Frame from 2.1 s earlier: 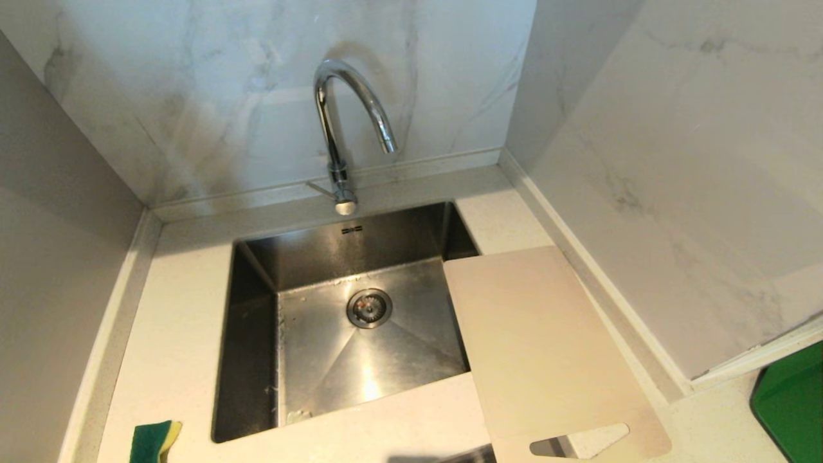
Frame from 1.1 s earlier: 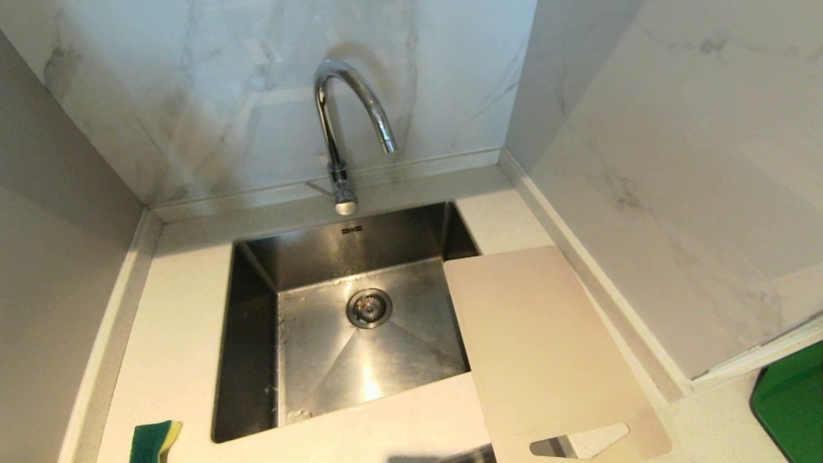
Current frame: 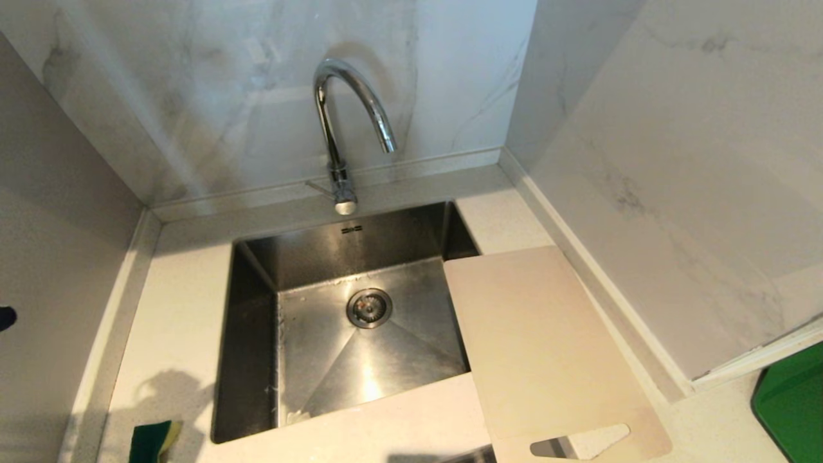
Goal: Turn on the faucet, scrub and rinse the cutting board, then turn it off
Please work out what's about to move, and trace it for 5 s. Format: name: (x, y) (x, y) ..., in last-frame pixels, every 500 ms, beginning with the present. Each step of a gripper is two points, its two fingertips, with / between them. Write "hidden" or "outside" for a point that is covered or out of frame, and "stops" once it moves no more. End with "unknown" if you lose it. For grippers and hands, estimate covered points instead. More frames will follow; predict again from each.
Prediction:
robot's left gripper: (4, 320)/(4, 320) (137, 243)/(138, 244) (246, 227)/(247, 227) (289, 213)/(290, 213) (309, 186)/(310, 186) (313, 177)/(314, 177) (310, 174)/(311, 173) (298, 161)/(299, 160) (299, 160)/(300, 159) (304, 164)/(305, 163) (307, 169)/(308, 169)

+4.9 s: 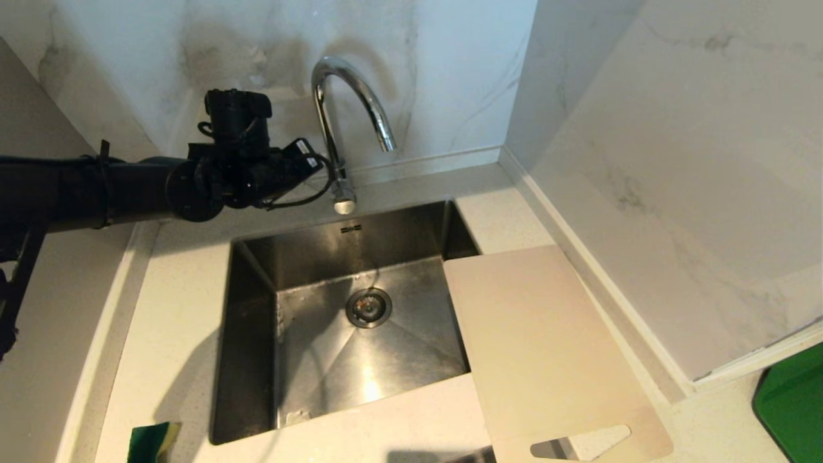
robot's left gripper: (306, 167)/(307, 166) (310, 175)/(311, 174) (312, 179)/(313, 178) (313, 181)/(314, 180) (313, 187)/(314, 186) (312, 195)/(313, 194) (312, 202)/(313, 202) (312, 210)/(313, 209) (304, 218)/(327, 205) (302, 204)/(334, 180) (303, 193)/(332, 157)

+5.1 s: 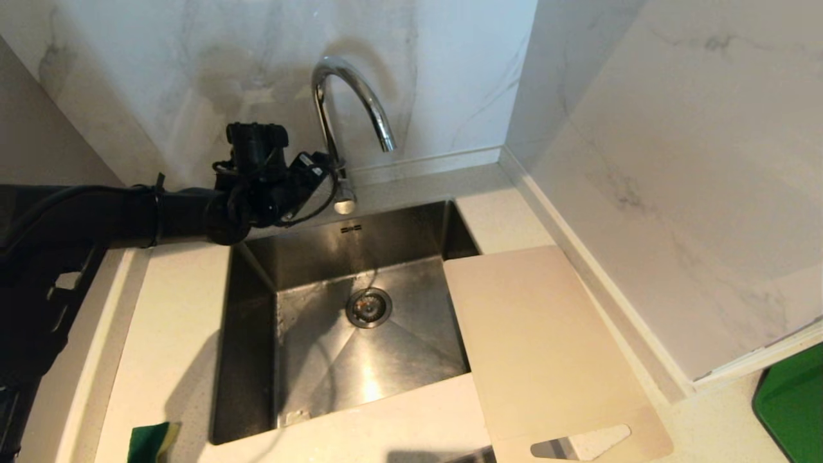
robot's left gripper: (301, 195)/(330, 158) (287, 198)/(317, 158) (280, 201)/(316, 165) (285, 204)/(324, 171) (285, 212)/(324, 181) (281, 217)/(320, 186) (276, 230)/(316, 199) (274, 241)/(315, 209) (275, 230)/(315, 198) (271, 202)/(313, 166) (258, 192)/(306, 157)

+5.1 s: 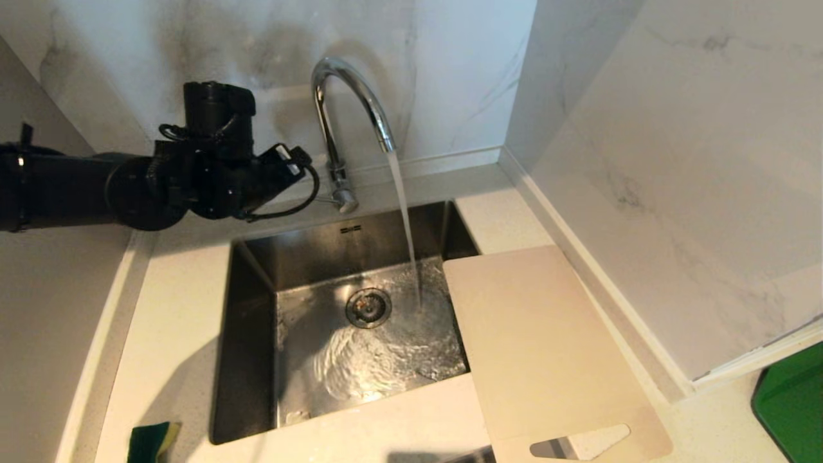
robot's left gripper: (256, 195)/(306, 160) (227, 227)/(275, 208) (212, 278)/(214, 277) (168, 372)/(169, 372) (142, 426)/(144, 426) (143, 435)/(144, 435) (129, 441)/(163, 431) (103, 457)/(169, 436) (113, 454)/(186, 427) (117, 461)/(193, 430) (126, 461)/(200, 428)

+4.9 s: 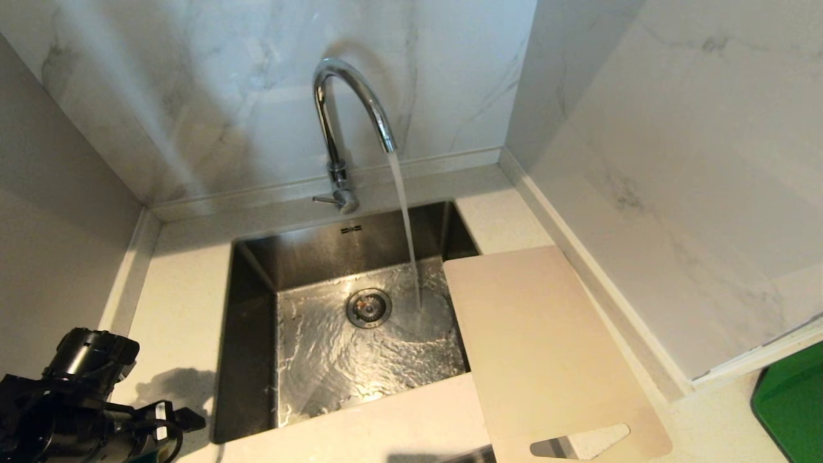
green and yellow sponge: (153, 445) (153, 444) (152, 440) (152, 436) (127, 404) (75, 371) (48, 398) (28, 421) (10, 442) (1, 455) hidden
robot's left gripper: (125, 458)/(199, 426) (138, 460)/(186, 439) (157, 454)/(160, 453) (158, 433)/(161, 431) (138, 395)/(141, 395) (85, 360)/(87, 360) (48, 381)/(51, 380) (45, 433)/(48, 432) (11, 462)/(14, 461) outside outside

